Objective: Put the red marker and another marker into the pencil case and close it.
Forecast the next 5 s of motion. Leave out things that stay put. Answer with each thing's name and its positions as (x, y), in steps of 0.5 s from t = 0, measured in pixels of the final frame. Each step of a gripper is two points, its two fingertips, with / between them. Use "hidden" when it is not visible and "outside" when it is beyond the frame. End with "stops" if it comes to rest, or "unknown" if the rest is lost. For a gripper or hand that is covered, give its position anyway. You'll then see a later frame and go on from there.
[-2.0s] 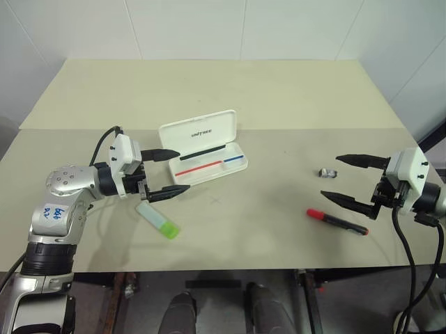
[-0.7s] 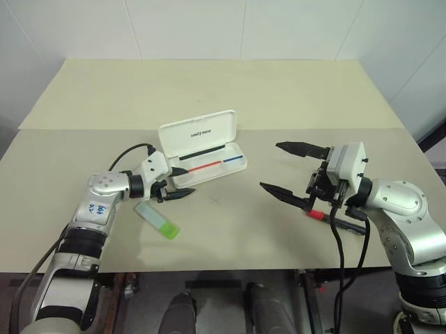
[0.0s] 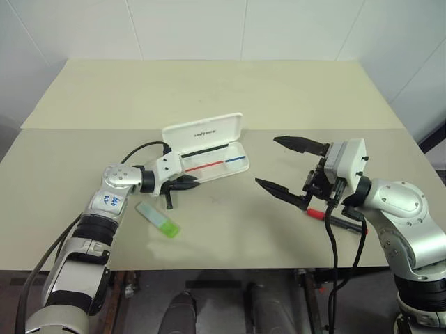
white pencil case: (206, 150) (216, 164) (222, 175) (220, 175) (220, 175) (219, 175) (217, 175) (216, 175) (216, 175) (215, 175) (211, 175)
red-capped black marker: (337, 222) (337, 222) (337, 222) (337, 222) (336, 221) (333, 219) (331, 217) (317, 208) (267, 184) (227, 184) (211, 179)
left gripper: (197, 178)/(200, 184) (201, 192)/(203, 198) (206, 203)/(208, 212) (206, 195)/(205, 221) (197, 187)/(196, 223) (191, 182)/(192, 222) (190, 179)/(190, 219) (184, 177)/(185, 217) (164, 178)/(168, 215) (153, 175)/(162, 211) (155, 173)/(166, 207)
right gripper: (273, 139)/(255, 179) (280, 144)/(262, 182) (283, 147)/(266, 185) (286, 149)/(267, 185) (311, 173)/(292, 203) (341, 205)/(324, 226) (339, 213)/(330, 226) (326, 208)/(322, 217) (278, 182)/(276, 192) (238, 179)/(238, 188) (222, 173)/(221, 182)

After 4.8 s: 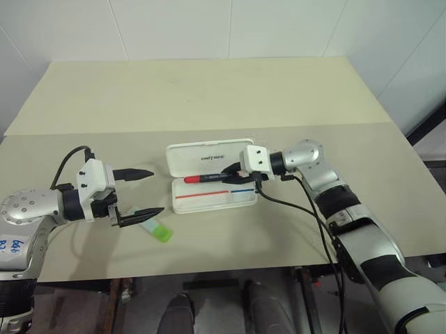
small gray patterned eraser: hidden (318, 169) (318, 169) hidden hidden hidden (321, 170) (324, 172) (327, 173) (327, 173) hidden
left gripper: (154, 173)/(164, 208) (156, 172)/(167, 207) (160, 172)/(170, 206) (162, 171)/(173, 205) (160, 175)/(166, 209) (156, 183)/(154, 218) (154, 194)/(144, 229) (161, 204)/(146, 237) (163, 208)/(146, 239) (160, 214)/(150, 234) (153, 223)/(147, 236)
right gripper: (222, 172)/(222, 181) (222, 175)/(221, 184) (218, 175)/(218, 185) (213, 165)/(216, 188) (227, 158)/(227, 190) (254, 156)/(247, 189) (278, 154)/(265, 188) (287, 152)/(271, 186) (290, 147)/(271, 181) (289, 142)/(271, 177) (285, 143)/(267, 177)

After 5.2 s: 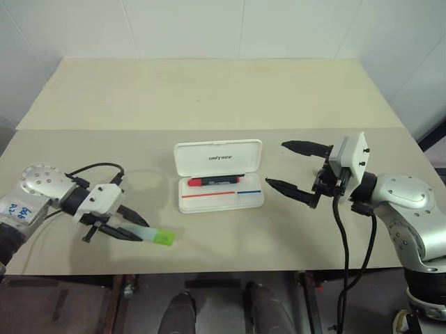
green-capped highlighter: (148, 234) (172, 220) (195, 206) (212, 200) (213, 199) (214, 198) (213, 198) stops
left gripper: (149, 226)/(143, 240) (172, 213)/(168, 226) (195, 199)/(193, 213) (208, 194)/(208, 207) (210, 193)/(210, 205) (211, 191)/(211, 204) (211, 188)/(210, 206) (214, 187)/(212, 215) (214, 175)/(215, 207) (215, 160)/(220, 198) (213, 153)/(220, 193)
right gripper: (282, 144)/(265, 179) (281, 151)/(265, 185) (280, 158)/(264, 192) (280, 161)/(264, 195) (280, 164)/(264, 198) (280, 167)/(263, 201) (280, 166)/(263, 200) (285, 166)/(267, 198) (307, 166)/(291, 194) (328, 157)/(318, 182) (317, 159)/(307, 182)

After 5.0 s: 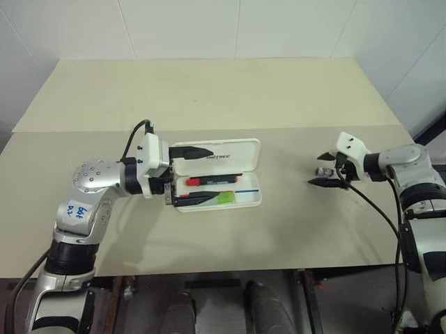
small gray patterned eraser: (325, 172) (326, 173) (328, 174) (296, 174) (254, 186) (242, 199) (239, 194) stops
left gripper: (213, 153)/(220, 193) (207, 153)/(215, 193) (208, 151)/(215, 192) (196, 161)/(201, 201) (180, 165)/(185, 203) (178, 167)/(184, 205) (180, 166)/(187, 204) (181, 165)/(188, 203) (183, 164)/(190, 202) (183, 164)/(190, 202) (185, 171)/(187, 193)
right gripper: (317, 159)/(307, 182) (325, 161)/(317, 182) (326, 170)/(323, 178) (295, 170)/(293, 179) (253, 182)/(252, 191) (240, 194)/(240, 205) (239, 190)/(238, 200) (233, 186)/(236, 201) (231, 171)/(238, 200) (233, 165)/(239, 197) (267, 152)/(265, 186)

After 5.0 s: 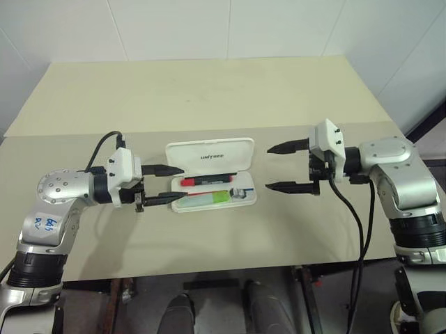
white pencil case: (211, 175) (211, 175) (216, 174) (220, 174) (222, 174) (222, 174) (222, 174) (222, 174) (222, 174) (222, 176) (222, 182)
red-capped black marker: (206, 180) (206, 180) (210, 180) (214, 180) (216, 180) (216, 180) (216, 180) (216, 180) (216, 180) (216, 180) hidden
green-capped highlighter: (204, 199) (204, 199) (208, 199) (212, 198) (213, 198) (213, 198) (213, 198) (213, 198) (213, 198) (213, 198) hidden
small gray patterned eraser: (239, 193) (239, 193) (243, 193) (246, 194) (248, 195) (249, 196) (249, 197) (249, 197) (249, 197) (249, 197) hidden
left gripper: (185, 171)/(187, 193) (210, 189)/(210, 191) (222, 190)/(223, 192) (234, 190)/(235, 193) (243, 191)/(245, 194) (226, 186)/(228, 189) (181, 174)/(183, 177) (149, 153)/(151, 155) (178, 152)/(179, 154) (184, 148)/(185, 150) (197, 161)/(198, 164)
right gripper: (267, 152)/(265, 186) (270, 151)/(265, 185) (271, 152)/(265, 186) (273, 152)/(264, 187) (275, 151)/(264, 186) (278, 152)/(267, 186) (288, 154)/(277, 187) (300, 154)/(288, 186) (300, 152)/(286, 185) (300, 152)/(285, 185) (299, 153)/(283, 186)

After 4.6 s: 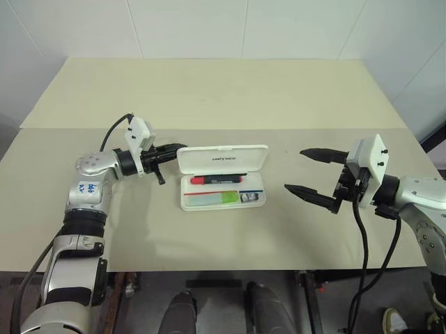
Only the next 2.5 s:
white pencil case: (222, 177) (223, 183) (223, 188) (223, 193) stops
left gripper: (186, 146)/(187, 149) (199, 165)/(201, 167) (212, 183)/(214, 186) (218, 194)/(220, 198) (193, 172)/(195, 183) (186, 159)/(192, 189)
right gripper: (300, 152)/(284, 185) (298, 154)/(282, 186) (297, 155)/(280, 187) (296, 156)/(278, 187) (295, 155)/(278, 185) (308, 144)/(289, 175)

